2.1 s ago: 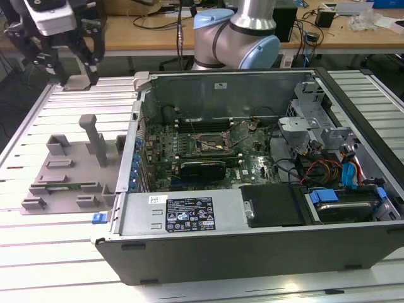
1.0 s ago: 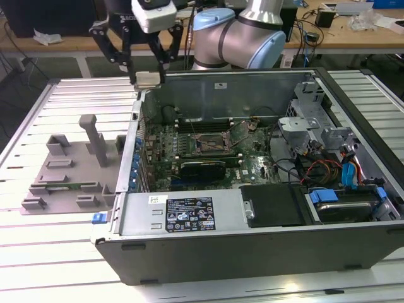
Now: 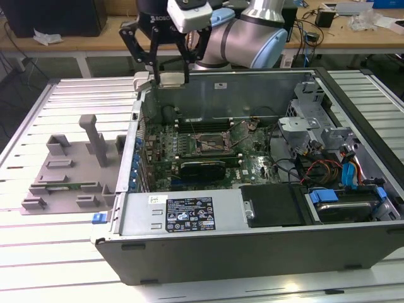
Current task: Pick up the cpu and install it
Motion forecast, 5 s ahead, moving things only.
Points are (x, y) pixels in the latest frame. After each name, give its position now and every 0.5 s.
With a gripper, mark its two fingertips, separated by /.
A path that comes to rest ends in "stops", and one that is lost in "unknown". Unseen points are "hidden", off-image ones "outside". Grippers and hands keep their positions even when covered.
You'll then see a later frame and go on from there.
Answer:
square silver CPU: (172, 80) (179, 85) (187, 90) (195, 95) (203, 100) (210, 104) (212, 108) (213, 111) (212, 113) (212, 116) (213, 120)
gripper: (186, 81)/(161, 82) (196, 87)/(172, 88) (204, 92)/(180, 93) (210, 97)/(187, 98) (216, 102)/(193, 102) (223, 106)/(200, 107) (224, 110)/(202, 111) (223, 112)/(202, 113) (223, 115)/(202, 115) (223, 118)/(203, 119) (223, 121)/(203, 121)

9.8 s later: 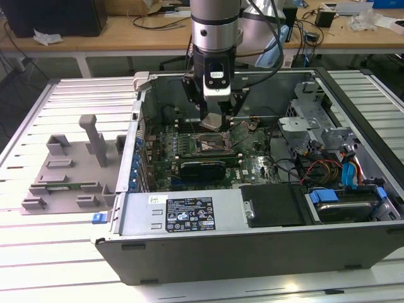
gripper: (224, 126)/(206, 119) (223, 127)/(207, 119) (223, 128)/(208, 120) (223, 129)/(208, 120) (222, 130)/(209, 120) (221, 131)/(210, 120) (220, 132)/(210, 121) (219, 134)/(211, 121) (218, 135)/(212, 122) (217, 136)/(213, 123) (216, 138)/(213, 125)

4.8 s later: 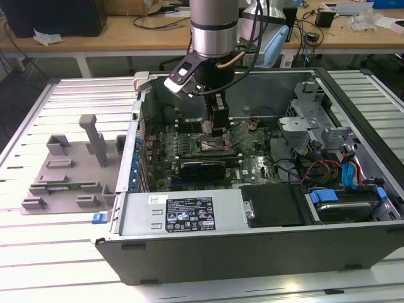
square silver CPU: (211, 126) (211, 128) (211, 129) (211, 129) (210, 130) (210, 132) (210, 133) (210, 135) (210, 137) stops
gripper: (216, 137)/(213, 124) (216, 139)/(213, 126) (215, 139)/(213, 126) (215, 138)/(212, 126) (215, 138)/(212, 126) (214, 140)/(212, 127) (214, 142)/(212, 130) (214, 145)/(212, 132) (214, 146)/(212, 134) stops

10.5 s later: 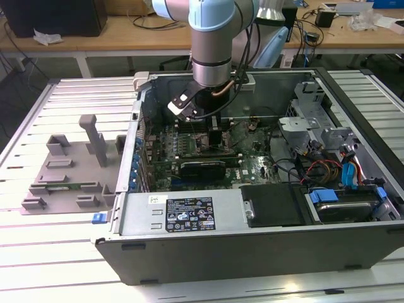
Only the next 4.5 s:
gripper: (213, 150)/(212, 138) (214, 150)/(212, 138) (214, 151)/(212, 137) (214, 151)/(212, 137) (214, 148)/(212, 134) (214, 147)/(212, 133) (214, 146)/(212, 133) (214, 144)/(213, 136) (213, 140)/(213, 140) (213, 140)/(213, 140)

